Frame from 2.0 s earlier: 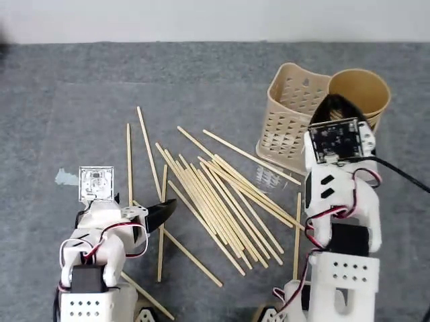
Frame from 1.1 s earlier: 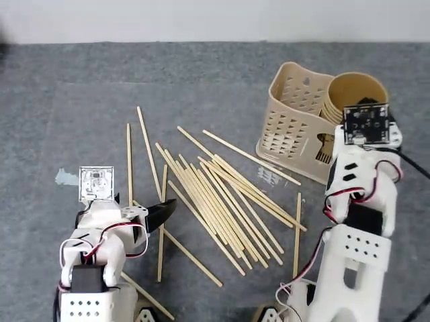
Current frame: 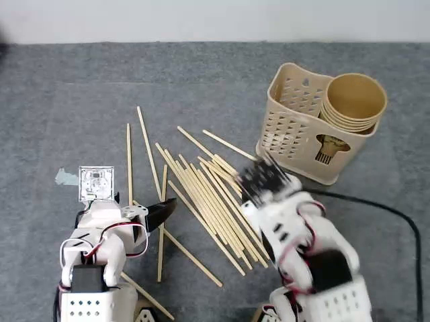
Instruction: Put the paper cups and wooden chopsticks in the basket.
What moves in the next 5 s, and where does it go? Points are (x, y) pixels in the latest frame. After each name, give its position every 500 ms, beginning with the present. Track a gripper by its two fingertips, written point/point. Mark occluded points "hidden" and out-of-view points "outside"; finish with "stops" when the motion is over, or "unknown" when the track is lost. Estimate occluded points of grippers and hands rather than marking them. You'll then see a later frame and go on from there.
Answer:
wooden chopstick: (245, 192) (245, 192) (245, 192) (245, 192) (249, 191) (249, 184) (246, 145) hidden (290, 57) (288, 68) (286, 79)
wooden chopstick: (257, 196) (257, 196) (257, 196) (257, 196) (256, 195) (255, 188) (253, 151) hidden (294, 60) (293, 71) (291, 81)
right gripper: (253, 176)/(261, 170) (233, 176)/(245, 168) (226, 179)/(242, 168) (228, 184)/(243, 176) (232, 178)/(239, 174) (233, 172)/(239, 168) (228, 129)/(235, 124) (232, 20)/(240, 16) (279, 0)/(289, 0) (280, 16)/(291, 15) (280, 32)/(292, 30)

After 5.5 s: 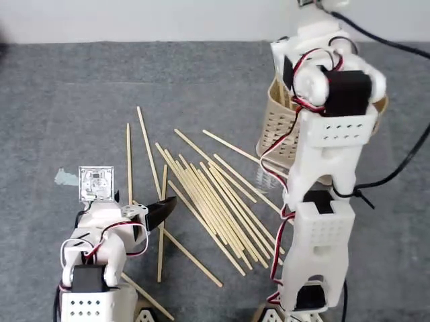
wooden chopstick: (150, 154) (150, 154) (150, 154) (150, 154) (150, 154) (148, 155) (143, 158) (137, 160) (136, 162) stops
wooden chopstick: (130, 174) (130, 174) (130, 174) (130, 174) (130, 174) (130, 174) hidden hidden hidden (107, 173) (110, 175)
wooden chopstick: (177, 243) (177, 243) (177, 243) (177, 243) (177, 243) (176, 246) (171, 252) (167, 259) (165, 262) stops
left gripper: (118, 191)/(177, 197) (116, 198)/(174, 203) (114, 204)/(172, 208) (114, 199)/(170, 201) (110, 178)/(162, 180) (107, 162)/(151, 164) (109, 161)/(145, 163) (112, 160)/(138, 162) (114, 158)/(136, 160) (113, 158)/(137, 162) (110, 160)/(138, 166)
right gripper: (281, 48)/(294, 46) (281, 98)/(295, 95) (282, 148)/(295, 145) (282, 170)/(296, 167) stops

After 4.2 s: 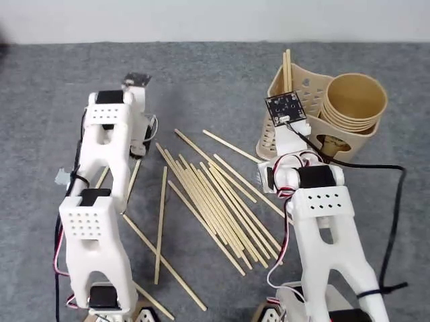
wooden chopstick: (138, 163) (136, 163) (135, 164) (137, 162) (145, 155) (148, 121) (177, 71) (215, 31) (250, 10) (262, 29) (274, 44)
wooden chopstick: (105, 172) (108, 174) (111, 175) (123, 174) (136, 168) (139, 140) (171, 94) (216, 54) (254, 26) (267, 45) (277, 64)
left gripper: (116, 156)/(137, 159) (112, 158)/(138, 164) (108, 161)/(138, 168) (128, 159)/(137, 164) (142, 153)/(148, 156) (143, 124)/(150, 127) (171, 76)/(179, 78) (211, 36)/(220, 36) (246, 8)/(254, 5) (257, 22)/(265, 20) (270, 41)/(278, 40)
right gripper: (282, 172)/(296, 168) (282, 172)/(296, 168) (282, 172)/(296, 168) (282, 172)/(296, 168) (282, 172)/(296, 168) (286, 169)/(301, 166) (310, 158)/(329, 156) (340, 159)/(357, 159) (345, 157)/(361, 158) stops

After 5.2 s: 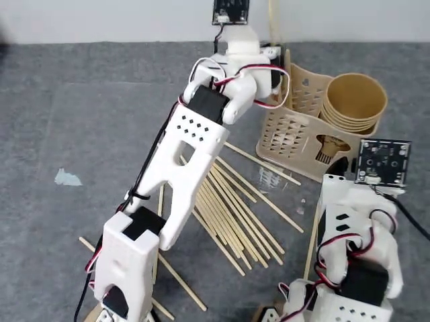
wooden chopstick: (288, 98) (307, 102) (314, 103) stops
wooden chopstick: (290, 96) (311, 101) (320, 103) stops
wooden chopstick: (274, 48) (297, 91) (306, 109) stops
wooden chopstick: (278, 70) (302, 97) (311, 107) stops
wooden chopstick: (216, 166) (216, 166) (216, 166) (216, 166) (216, 166) (216, 166) (216, 166) (216, 166) (228, 175) (228, 168) (222, 153)
wooden chopstick: (259, 193) (259, 193) (259, 193) (259, 193) (259, 193) (259, 193) (259, 193) (259, 193) (254, 196) (251, 190) (248, 180)
wooden chopstick: (246, 207) (246, 207) (246, 207) (246, 207) (246, 207) (246, 207) (246, 207) (246, 207) (248, 204) (250, 194) (248, 183)
left gripper: (271, 52)/(280, 51) (238, 57)/(283, 57) (191, 65)/(224, 63) (146, 97)/(159, 94) (122, 136)/(131, 133) (105, 169)/(114, 166) (98, 183)/(107, 181) stops
right gripper: (345, 157)/(361, 158) (345, 157)/(361, 158) (342, 158)/(358, 159) (319, 160)/(336, 159) (286, 167)/(302, 163) (252, 178)/(268, 170) (230, 183)/(246, 171) (222, 181)/(235, 169) (223, 176)/(230, 170) (223, 166)/(229, 162) (218, 154)/(224, 149)

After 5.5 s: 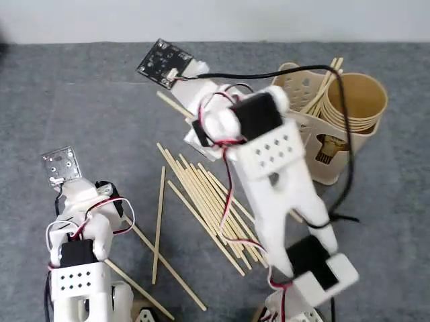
wooden chopstick: (216, 138) (241, 117) (239, 126) (243, 88) hidden hidden hidden (296, 59) (293, 77) (298, 84) (304, 89)
wooden chopstick: (245, 168) (274, 160) (271, 163) (268, 128) hidden hidden hidden (294, 97) (285, 102) stops
wooden chopstick: (245, 171) (275, 163) (272, 167) (268, 133) hidden hidden hidden (293, 102) (283, 108) stops
right gripper: (212, 142)/(218, 135) (224, 113)/(232, 106) (228, 124)/(236, 118) (236, 88)/(246, 82) (259, 24)/(271, 22) (276, 15)/(288, 15) (282, 40)/(294, 39) (289, 65)/(300, 64) (288, 82)/(315, 78) (294, 98)/(321, 94) (303, 113)/(324, 110)

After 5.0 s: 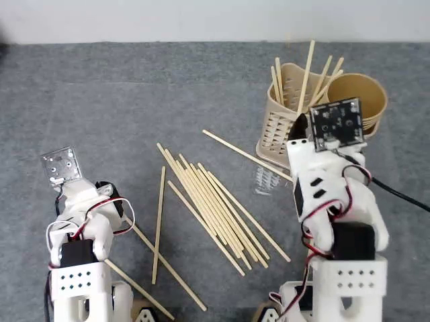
brown paper cup: (353, 105) (353, 105) (353, 105) (353, 105) (353, 105) (353, 105) (353, 105) (353, 105) (353, 105) (355, 103) (362, 99)
wooden chopstick: (304, 89) (304, 89) (303, 89) (299, 86) (291, 80) (297, 72) (312, 64) (315, 58) (310, 54) (307, 53) (309, 62)
right gripper: (303, 113)/(324, 110) (301, 121)/(324, 118) (297, 123)/(318, 120) (293, 124)/(308, 122) (294, 121)/(303, 119) (302, 115)/(310, 114) (312, 108)/(322, 108) (312, 95)/(322, 95) (305, 78)/(314, 78) (301, 66)/(313, 65) (306, 72)/(331, 70)

